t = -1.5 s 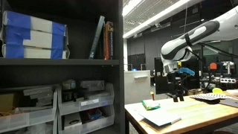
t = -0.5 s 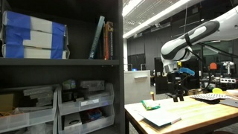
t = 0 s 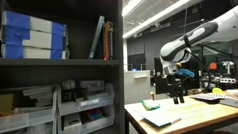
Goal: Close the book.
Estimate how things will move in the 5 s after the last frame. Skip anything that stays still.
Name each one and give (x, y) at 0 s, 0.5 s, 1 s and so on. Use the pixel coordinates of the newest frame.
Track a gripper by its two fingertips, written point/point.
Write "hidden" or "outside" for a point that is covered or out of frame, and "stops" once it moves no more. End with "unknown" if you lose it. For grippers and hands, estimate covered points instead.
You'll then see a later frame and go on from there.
gripper: (182, 103)/(177, 104) (182, 128)/(176, 132) (182, 128)/(176, 131) (182, 128)/(176, 131) (181, 127)/(174, 131) (178, 126)/(171, 129) (169, 121)/(160, 123) (164, 118)/(155, 122) (166, 114)/(155, 118) (163, 117)/(152, 121) (159, 119)/(148, 125)

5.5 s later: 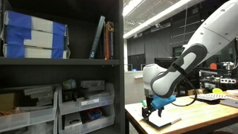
gripper: (159, 117)/(148, 122) (158, 113)/(147, 119) (157, 116)/(147, 121) (154, 116)/(144, 121) (154, 115)/(143, 120) (155, 130)/outside outside outside (157, 133)/outside (156, 129)/outside (156, 127)/outside

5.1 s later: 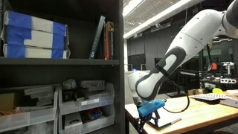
gripper: (156, 127)/outside (156, 128)/outside (153, 127)/(139, 132) (151, 119)/(138, 120) (154, 116)/(142, 117) (156, 115)/(144, 117) (156, 117)/(145, 119) (156, 117)/(145, 119) (160, 117)/(149, 120) (162, 117)/(152, 122) (163, 117)/(153, 122)

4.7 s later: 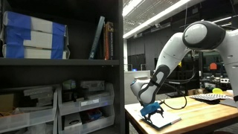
gripper: (162, 117)/(152, 122) (163, 117)/(153, 122) (163, 117)/(153, 122) (163, 117)/(153, 122) (163, 118)/(152, 123) (159, 117)/(148, 121) (156, 116)/(146, 119) (157, 116)/(148, 120) (159, 113)/(150, 118) (158, 115)/(149, 120) (159, 116)/(150, 121)

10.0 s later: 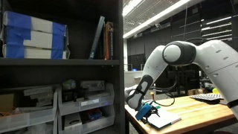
book with green cover: (160, 117) (160, 117) (162, 116) (165, 115) (165, 115) (166, 115) (166, 115) (166, 115) (166, 114) (167, 113) (166, 111)
gripper: (159, 117)/(152, 124) (160, 117)/(152, 125) (160, 116)/(152, 123) (160, 112)/(153, 117) (162, 111)/(154, 116) (162, 111)/(154, 116) (162, 111)/(154, 116) (160, 112)/(152, 117) (160, 110)/(152, 114) (165, 106)/(156, 108) (168, 102)/(160, 103)

